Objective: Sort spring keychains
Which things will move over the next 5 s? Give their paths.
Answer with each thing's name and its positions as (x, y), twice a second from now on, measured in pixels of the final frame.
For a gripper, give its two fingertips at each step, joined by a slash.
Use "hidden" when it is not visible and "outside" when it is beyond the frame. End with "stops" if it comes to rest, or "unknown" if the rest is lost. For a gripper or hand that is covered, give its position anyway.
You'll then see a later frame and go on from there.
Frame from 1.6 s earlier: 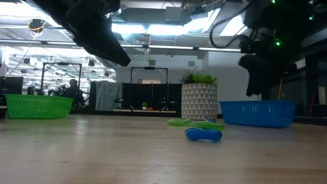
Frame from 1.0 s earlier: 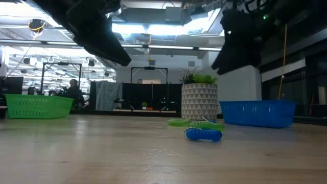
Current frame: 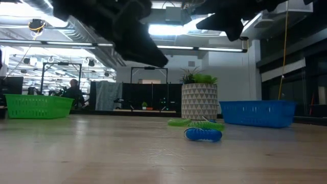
green spring keychain: (180, 123) (180, 123) (180, 123) (180, 123) (180, 123) (180, 123) (179, 123) (179, 124) (165, 102) (144, 65) (111, 30)
robot's left gripper: (163, 66)/(166, 63) (188, 77)/(191, 76) (180, 87)/(180, 89) (177, 92)/(175, 94) (176, 106)/(174, 108) (182, 107)/(183, 107) (178, 135)/(179, 137) (178, 136)/(178, 136) (170, 113)/(170, 113) (152, 65)/(152, 65) (110, 2)/(109, 2)
robot's right gripper: (197, 11)/(197, 24) (197, 7)/(196, 21) outside/(195, 14) outside outside outside outside outside stops

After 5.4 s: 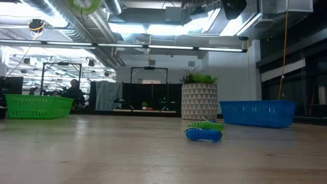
green spring keychain: (84, 3) (80, 32) (74, 51) (61, 58) (49, 72) (44, 82) hidden hidden hidden hidden hidden
robot's left gripper: outside (95, 33)/(95, 33) (80, 44)/(81, 45) (73, 54)/(74, 55) (56, 70)/(57, 71) (52, 79)/(54, 80) (59, 79)/(68, 81) (105, 66)/(111, 63) (125, 43)/(128, 34) (140, 5)/outside outside
robot's right gripper: outside outside outside outside outside outside outside outside outside outside/(203, 4) outside/(204, 14)

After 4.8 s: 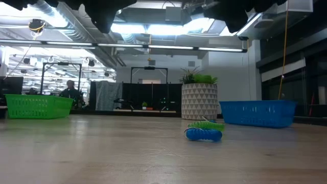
robot's left gripper: outside outside outside (158, 6)/(158, 5) (158, 12)/(158, 11) (158, 13)/(158, 13) stops
robot's right gripper: outside/(205, 10) outside/(189, 5) outside/(167, 1) (188, 53)/(187, 57) (197, 103)/(197, 102) (206, 125)/(204, 122) (205, 123)/(205, 120) (198, 119)/(198, 119) (192, 111)/(193, 111) (199, 116)/(200, 114) (202, 123)/(204, 119)

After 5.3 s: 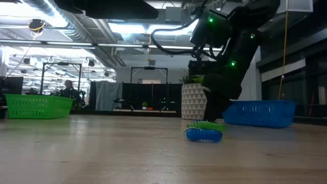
blue spring keychain: (207, 123) (210, 123) (210, 120) (215, 94) (225, 71) (233, 69) (239, 70) (249, 82) (255, 90) hidden hidden
robot's right gripper: (203, 127)/(206, 124) (205, 127)/(205, 127) (202, 123)/(202, 123) (200, 87)/(200, 87) (213, 57)/(212, 56) (218, 56)/(218, 55) (233, 63)/(234, 62) (247, 77)/(247, 77) (247, 82)/(248, 81) (245, 89)/(250, 81) (227, 73)/(235, 66)

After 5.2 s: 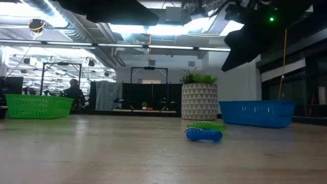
green spring keychain: (206, 126) (206, 126) (206, 126) (206, 127) (204, 127) (201, 116) (198, 104) (195, 93) (159, 58) (127, 38) (101, 41)
robot's left gripper: (157, 22)/(158, 21) (163, 35)/(165, 31) (178, 60)/(181, 52) (202, 114)/(204, 115) (201, 125)/(206, 127) (194, 131)/(196, 132) (193, 112)/(194, 113) (197, 93)/(198, 94) (173, 64)/(174, 64) (127, 32)/(128, 32) (108, 39)/(109, 39)
robot's right gripper: (223, 67)/(230, 63) (225, 27)/(218, 40) (223, 30)/(217, 43) (216, 37)/(215, 47) (216, 36)/(215, 47) (216, 36)/(215, 47) (216, 35)/(215, 47) (216, 36)/(215, 47) (216, 36)/(215, 47) (213, 38)/(214, 48) (213, 38)/(214, 48)

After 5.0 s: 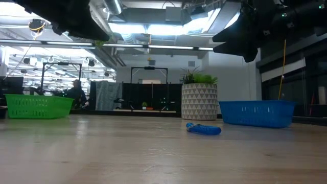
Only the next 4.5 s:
green spring keychain: (101, 41) (96, 47) (85, 53) (82, 58) (78, 63) (64, 77) (54, 93) hidden hidden hidden
green plastic basket: (39, 106) (39, 106) (39, 106) (39, 106) (39, 106) (39, 106) (39, 106) (39, 106) (42, 106) (48, 107)
robot's left gripper: (108, 39)/(109, 39) (104, 44)/(104, 44) (92, 51)/(93, 51) (90, 58)/(91, 58) (87, 59)/(88, 60) (73, 76)/(74, 76) (52, 93)/(53, 93) (45, 95)/(47, 98) (61, 95)/(64, 99) (91, 83)/(96, 84)
robot's right gripper: (213, 38)/(214, 48) (213, 38)/(214, 48) (213, 38)/(214, 48) (213, 38)/(214, 48) (214, 42)/(215, 53) (212, 45)/(214, 55) (213, 48)/(215, 57) (213, 47)/(215, 57) (213, 47)/(215, 57) (215, 40)/(214, 53)

